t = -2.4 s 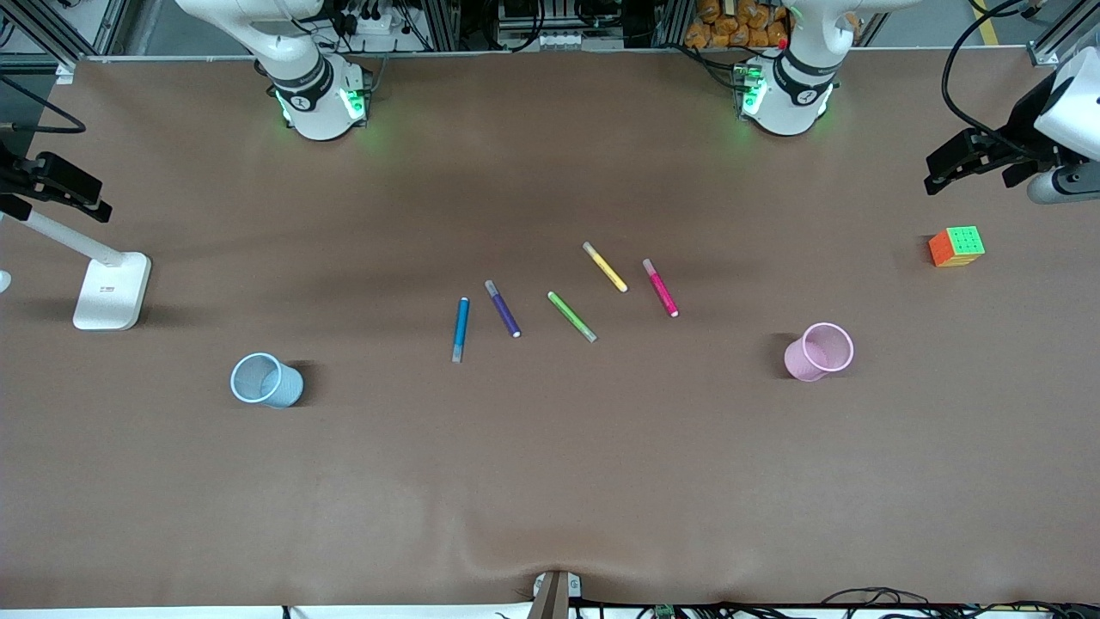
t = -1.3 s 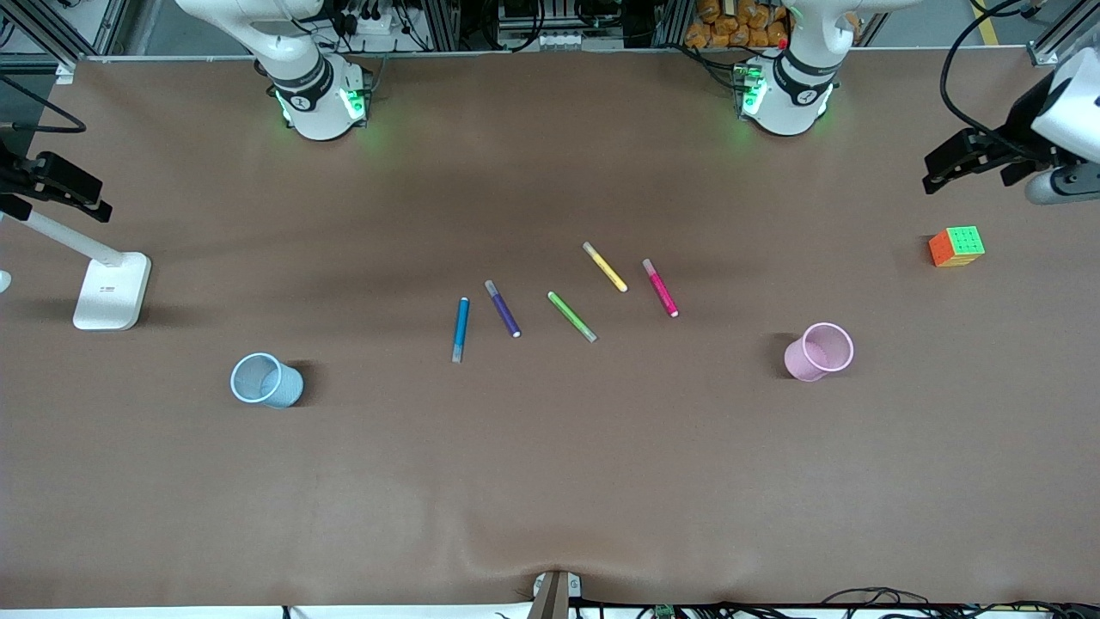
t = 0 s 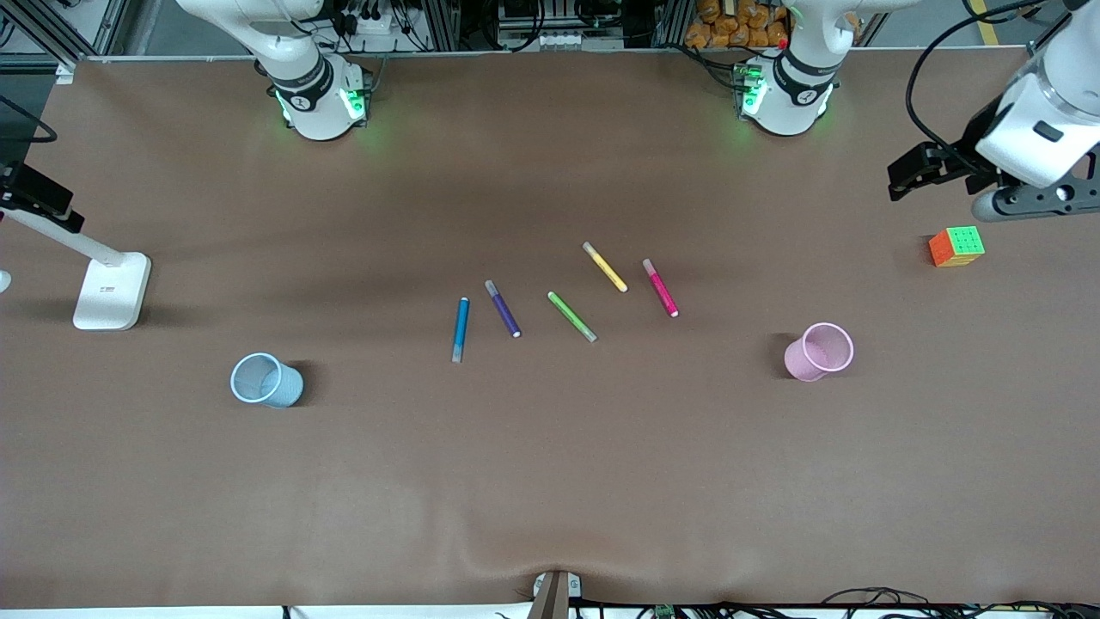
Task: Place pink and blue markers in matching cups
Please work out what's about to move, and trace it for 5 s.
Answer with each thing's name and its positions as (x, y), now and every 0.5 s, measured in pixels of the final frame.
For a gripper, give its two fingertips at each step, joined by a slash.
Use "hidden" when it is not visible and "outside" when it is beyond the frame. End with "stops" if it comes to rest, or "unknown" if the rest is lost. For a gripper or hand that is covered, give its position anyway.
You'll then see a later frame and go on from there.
robot's left gripper: (896, 198)/(967, 191) (861, 191)/(931, 186) (813, 224)/(875, 208) (749, 237)/(804, 218) (701, 246)/(746, 220) (681, 248)/(721, 219) (670, 254)/(709, 226) (650, 262)/(687, 238) (645, 268)/(674, 250) (644, 270)/(665, 256) (644, 269)/(662, 258)
robot's right gripper: (4, 223)/(80, 227) (13, 231)/(88, 234) (8, 236)/(83, 240) outside/(69, 256) (52, 267)/(129, 263) (130, 247)/(203, 235) (230, 245)/(299, 223) (281, 232)/(346, 204) (312, 228)/(375, 197) (319, 236)/(381, 205) (352, 241)/(413, 212)

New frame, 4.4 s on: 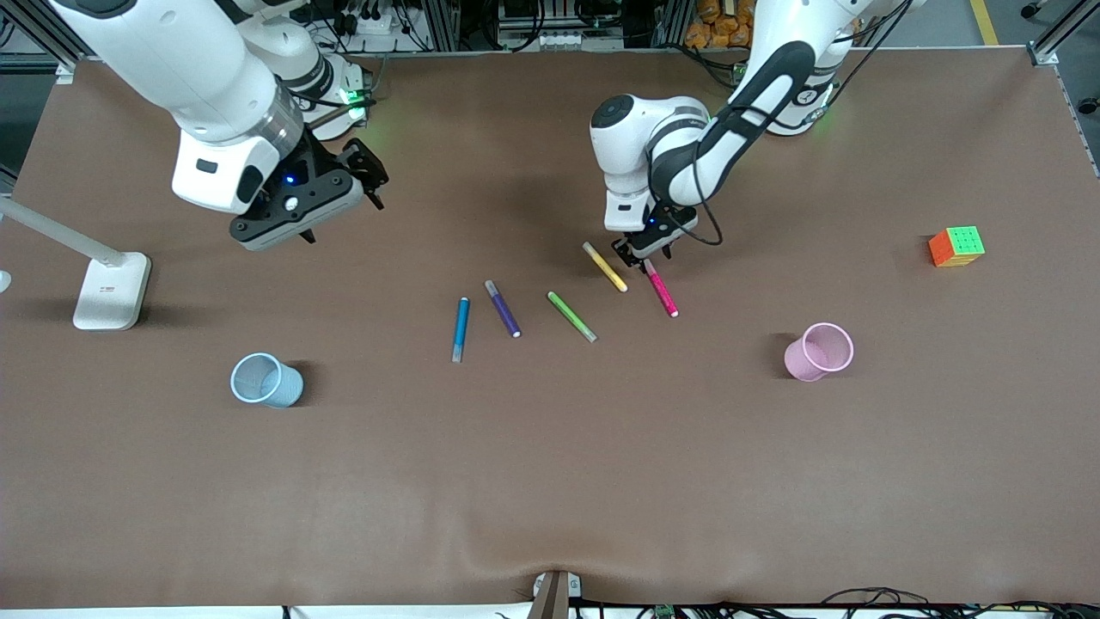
pink marker: (660, 287) (660, 287) (660, 287) (662, 287) (666, 295) (673, 306) (684, 311) (737, 311) (773, 311) (803, 311) (832, 311)
robot's left gripper: (644, 269)/(667, 255) (643, 270)/(662, 258) (645, 269)/(660, 260) (646, 269)/(658, 263) (649, 273)/(655, 270) (650, 283)/(656, 279) (660, 290)/(665, 285) (705, 289)/(711, 283) (767, 280)/(774, 275) (796, 284)/(803, 279) (832, 286)/(838, 282)
robot's right gripper: (315, 235)/(377, 204) (347, 241)/(408, 212) (379, 247)/(440, 234) (408, 295)/(463, 287) (434, 324)/(485, 320) (438, 333)/(485, 332) (440, 340)/(486, 339) (435, 345)/(480, 344) (436, 346)/(480, 345) (443, 349)/(476, 348) (458, 350)/(466, 350)

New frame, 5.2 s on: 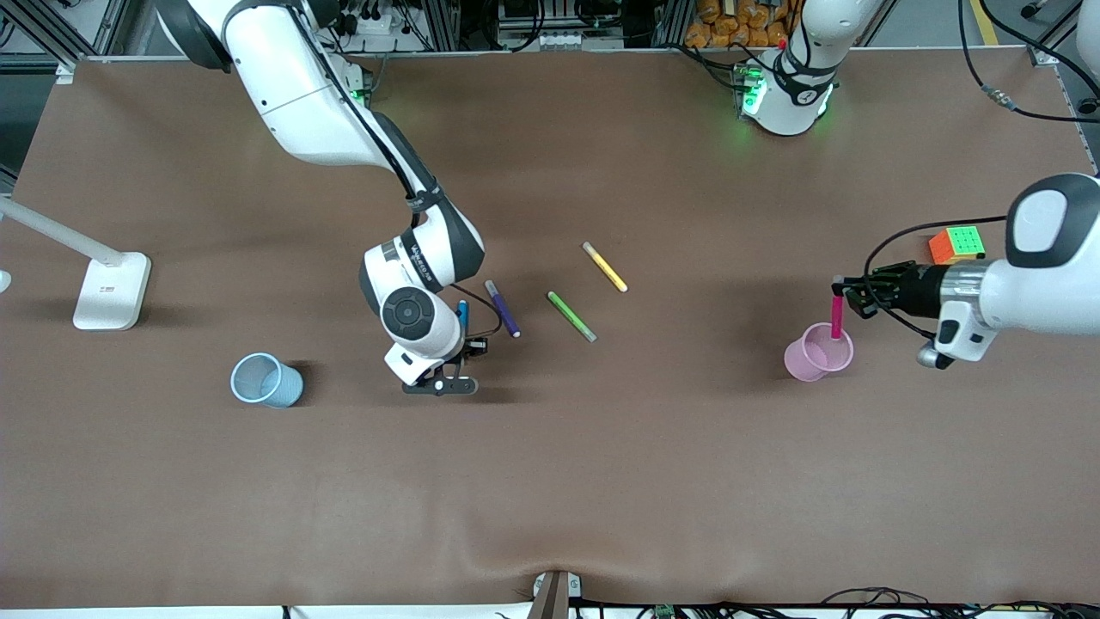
pink marker: (837, 309) (835, 313) (839, 316) (834, 321) (816, 347) stops
blue marker: (461, 332) (426, 359) (302, 395) (232, 415) (238, 396) (243, 389) (249, 391) (255, 394) (260, 392) stops
robot's left gripper: (836, 290)/(842, 286) (837, 297)/(841, 292) (841, 301)/(845, 296) (837, 307)/(841, 301) (835, 321)/(850, 297) (849, 322)/(874, 288) (857, 311)/(885, 276) (860, 289)/(900, 259) (875, 266)/(927, 244) (898, 255)/(958, 240) (960, 263)/(1029, 256)
robot's right gripper: (456, 353)/(464, 353) (423, 383)/(432, 382) (302, 422)/(312, 419) (226, 438)/(237, 434) (230, 416)/(240, 412) (233, 410)/(243, 406) (239, 414)/(249, 410) (246, 418)/(256, 414) (254, 411)/(264, 407) (256, 405)/(266, 401) (231, 410)/(276, 392)

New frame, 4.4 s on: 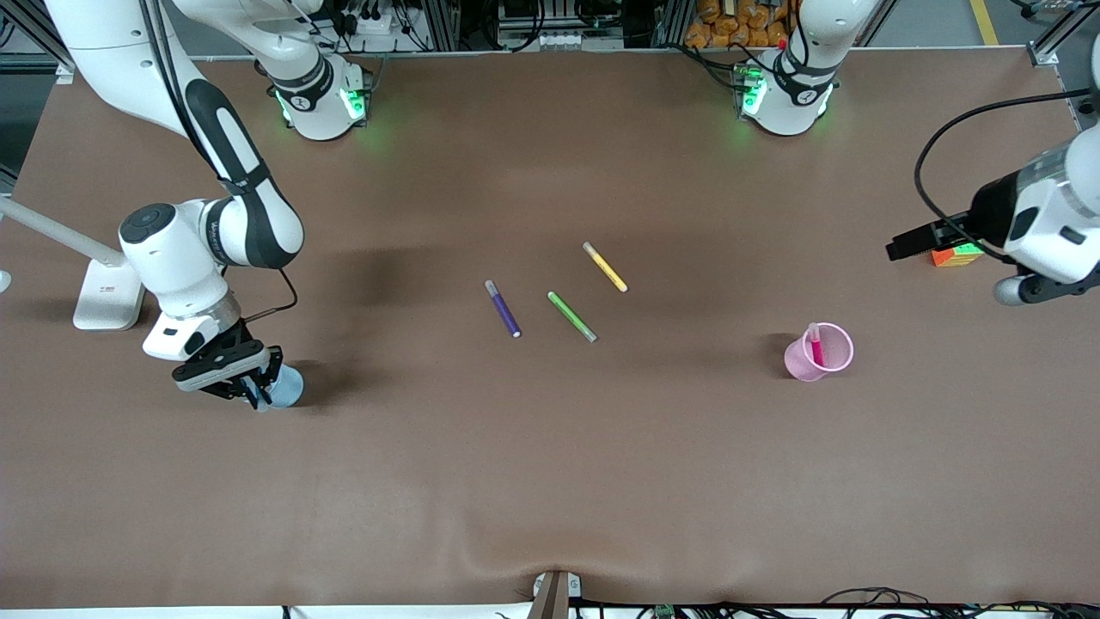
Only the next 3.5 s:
robot's left gripper: (892, 255)/(951, 239) (950, 260)/(1018, 253) (993, 256)/(1062, 245) (966, 223)/(1035, 216) (923, 195)/(991, 192) (916, 186)/(986, 184) (932, 174)/(1004, 172) (937, 170)/(1009, 167)
robot's right gripper: (256, 406)/(266, 402) (236, 409)/(274, 394) (214, 409)/(270, 389) (194, 394)/(252, 372) (162, 352)/(221, 335) (88, 276)/(156, 269) (39, 209)/(108, 212) (44, 212)/(113, 215)

